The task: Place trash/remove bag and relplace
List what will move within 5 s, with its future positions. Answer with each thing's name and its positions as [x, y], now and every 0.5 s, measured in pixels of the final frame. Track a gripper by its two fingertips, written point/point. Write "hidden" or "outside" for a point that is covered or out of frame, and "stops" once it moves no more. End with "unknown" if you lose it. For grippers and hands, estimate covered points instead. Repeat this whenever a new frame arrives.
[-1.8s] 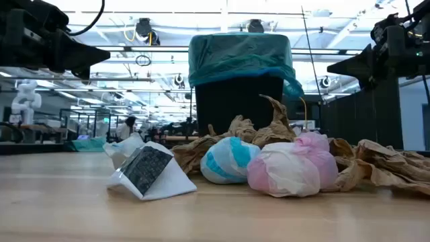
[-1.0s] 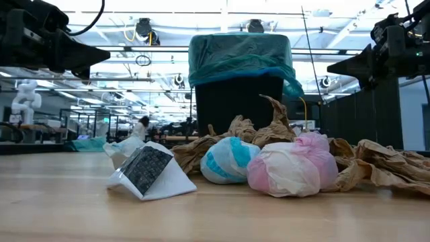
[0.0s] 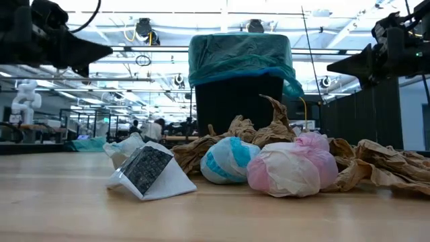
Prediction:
small blue and white wad: [296, 143] [296, 143] [296, 143] [296, 143] [296, 143] [296, 143] [296, 143] [296, 143] [296, 143] [296, 143] [293, 107]
robot's left gripper: [112, 50]/[112, 50] [111, 31]/[111, 31] [111, 22]/[111, 22] outside outside outside outside outside outside stops
robot's right gripper: [326, 70]/[326, 70] [328, 44]/[328, 44] [340, 20]/[340, 20] outside outside outside outside [316, 29]/[316, 29] [326, 106]/[330, 114] [307, 135]/[314, 142] [305, 120]/[305, 120]

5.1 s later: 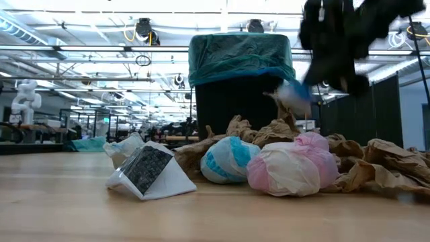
small blue and white wad: [293, 98] [257, 10] hidden hidden hidden hidden hidden hidden hidden hidden hidden
crumpled white paper: [126, 151] [126, 151] [126, 151] [126, 151] [126, 152] [128, 153] [150, 90] [202, 29] hidden hidden hidden
robot's left gripper: outside outside [161, 8]/[158, 1] [144, 72]/[133, 61] [139, 129]/[126, 124] [139, 158]/[131, 158] [158, 78]/[158, 78] outside [222, 44]/[224, 37] outside outside
robot's right gripper: [299, 87]/[299, 87] [261, 27]/[261, 27] [239, 24]/[245, 39] outside/[271, 12] outside/[291, 9] outside/[302, 3] outside/[310, 9] [309, 12]/[316, 27] [312, 14]/[317, 33] [354, 88]/[359, 105] [344, 135]/[353, 149]

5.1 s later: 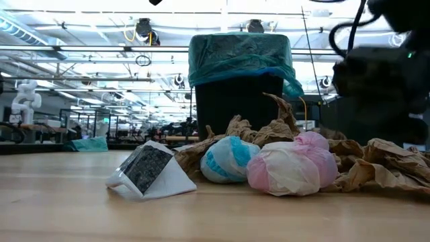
black trash bin with teal liner: [241, 91] [241, 91] [241, 91] [241, 91] [249, 86] [244, 93] [243, 95] [243, 95] [244, 94] [250, 92] [266, 88]
crumpled brown paper: [327, 141] [308, 108] [256, 13] hidden hidden hidden hidden hidden hidden hidden hidden
crumpled brown paper: [360, 155] [359, 145] [360, 154] stops
twisted brown paper scrap: [211, 141] [211, 141] [211, 141] [211, 141] [207, 141] [196, 141] stops
robot's left gripper: outside outside [180, 6]/outside [178, 10]/outside [176, 11]/outside [179, 9]/outside [177, 27]/[179, 20] [151, 88]/[150, 86] [158, 112]/[161, 109] [156, 107]/[158, 102] [134, 82]/[134, 71]
robot's right gripper: [342, 149]/[352, 161] [318, 99]/[318, 99] [267, 18]/[267, 18] [262, 34]/[268, 43] [344, 48]/[343, 64] [295, 40]/[300, 53] [282, 11]/[289, 29] outside/[294, 9] [263, 27]/[272, 42] [264, 20]/[264, 20] [242, 33]/[242, 33]

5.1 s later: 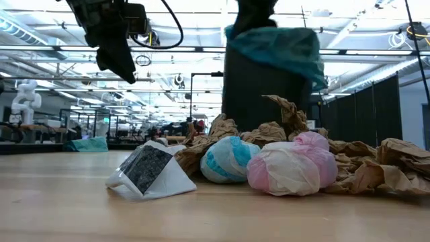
black trash bin with teal liner: [269, 87] [260, 91] [259, 91] [259, 91] [259, 91] [256, 93] [250, 95] stops
crumpled brown paper: [360, 154] [360, 154] [360, 154] [360, 154] [360, 154] [360, 154] [360, 154] [360, 154] [360, 154] [363, 147] [317, 9]
robot's left gripper: [132, 82]/[133, 71] [128, 82]/[129, 72] [174, 34]/[177, 21] [201, 25]/[201, 24] [210, 39]/[210, 39] [214, 63]/[214, 63] [188, 69]/[188, 69] [159, 10]/[159, 10] [157, 11]/[157, 11] [156, 13]/[156, 13] [164, 16]/[164, 16]
robot's right gripper: [232, 41]/[232, 41] [216, 39]/[220, 46] [249, 9]/[256, 23] [292, 29]/[292, 29] [309, 38]/[309, 38] [296, 47]/[296, 47] [300, 32]/[300, 33] [386, 14]/[377, 44] [399, 136]/[393, 147] [402, 164]/[403, 165] outside

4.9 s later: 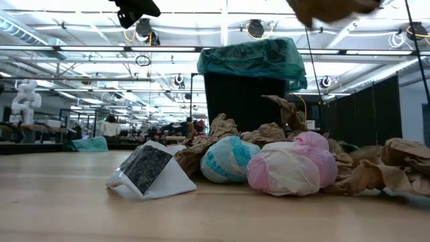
crumpled brown paper: [329, 7] [266, 20] hidden hidden hidden hidden hidden hidden hidden hidden hidden
small pinkish white wad: [177, 152] [177, 152] [177, 152] [177, 152] [177, 152] [196, 77] hidden hidden hidden hidden hidden
crumpled brown paper: [351, 155] [349, 155] [349, 155] [349, 155] [349, 155] [349, 155] [349, 155] [349, 155] [347, 157] [328, 125] [288, 37]
robot's left gripper: [159, 15]/[159, 15] [174, 34]/[174, 34] [175, 41]/[175, 38] [176, 107]/[174, 103] [183, 158]/[181, 158] [188, 99]/[189, 99] [214, 5]/[214, 5] [226, 39]/[228, 35] [208, 6]/outside outside [153, 1]/outside
robot's right gripper: outside [257, 20]/[257, 20] [240, 15]/[248, 30] outside outside outside [335, 14]/[344, 34] [361, 56]/[367, 80] [357, 132]/[368, 145] [345, 167]/[348, 169] [290, 19]/[290, 19]

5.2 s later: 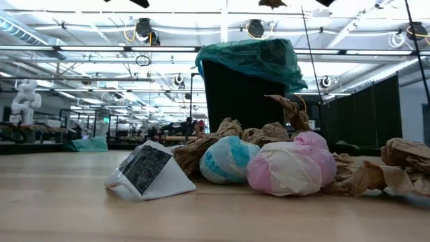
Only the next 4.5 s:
twisted brown paper scrap: [199, 143] [199, 143] [199, 143] [199, 143] [199, 143] [199, 143] [210, 83] [224, 4] hidden hidden
robot's left gripper: [147, 6]/outside [149, 26]/[150, 8] [150, 42]/[152, 27] [178, 62]/[179, 48] [203, 100]/[205, 93] [206, 159]/[208, 158] [211, 64]/[211, 64] outside [236, 42]/[238, 37] outside
robot's right gripper: [269, 2]/[269, 2] [255, 54]/[255, 54] [237, 41]/[244, 49] outside outside outside outside [322, 11]/[330, 27] [292, 62]/[299, 80] [308, 155]/[318, 169]

